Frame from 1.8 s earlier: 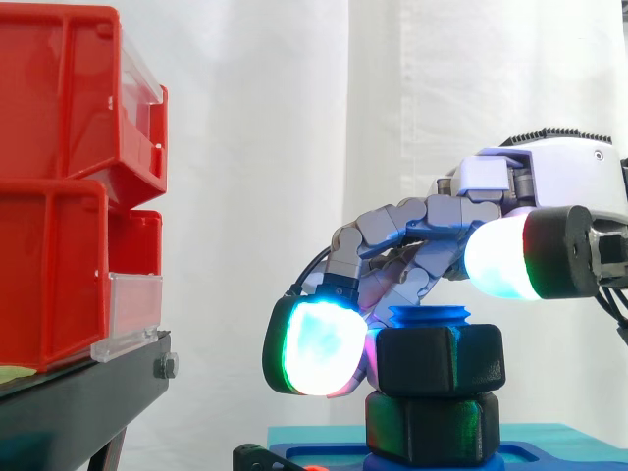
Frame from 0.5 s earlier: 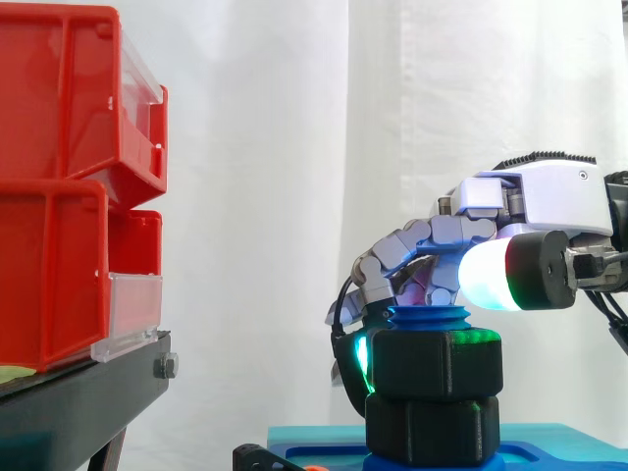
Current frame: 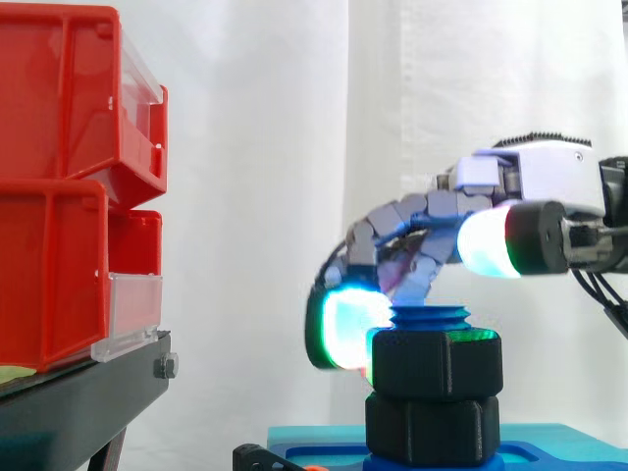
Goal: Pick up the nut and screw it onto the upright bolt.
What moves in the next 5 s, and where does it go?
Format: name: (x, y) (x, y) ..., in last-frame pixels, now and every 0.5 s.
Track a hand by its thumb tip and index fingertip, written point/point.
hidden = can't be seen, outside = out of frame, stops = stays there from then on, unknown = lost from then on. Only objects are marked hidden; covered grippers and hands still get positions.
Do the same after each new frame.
five-fingered robot hand: (461, 242)/(353, 362) (463, 196)/(300, 306) (470, 216)/(301, 337) (477, 236)/(302, 368) (478, 252)/(325, 384) (474, 265)/(363, 390) (473, 250)/(346, 371) (472, 234)/(329, 352) (471, 226)/(316, 344) (470, 246)/(320, 381) (469, 266)/(325, 417)

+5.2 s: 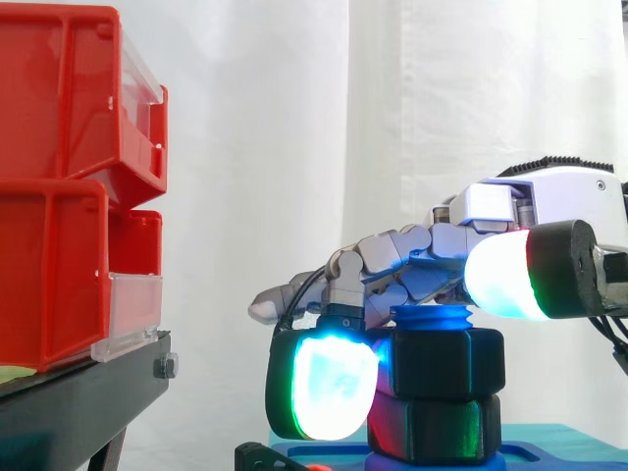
five-fingered robot hand: (468, 274)/(327, 432) (463, 272)/(329, 422) (461, 273)/(316, 411) (461, 275)/(318, 410) (462, 280)/(323, 410) (462, 288)/(327, 409) (471, 281)/(314, 408) (483, 264)/(326, 410) (484, 265)/(339, 413) (484, 262)/(346, 407) (485, 253)/(349, 396)

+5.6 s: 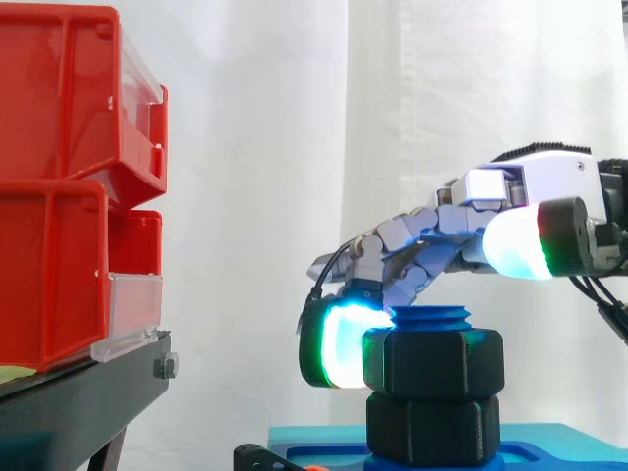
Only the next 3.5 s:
five-fingered robot hand: (487, 242)/(353, 383) (514, 170)/(381, 296) (551, 140)/(438, 256) (581, 141)/(475, 241) (614, 145)/(511, 213) (626, 142)/(515, 177) (626, 141)/(517, 172) (626, 141)/(518, 173)

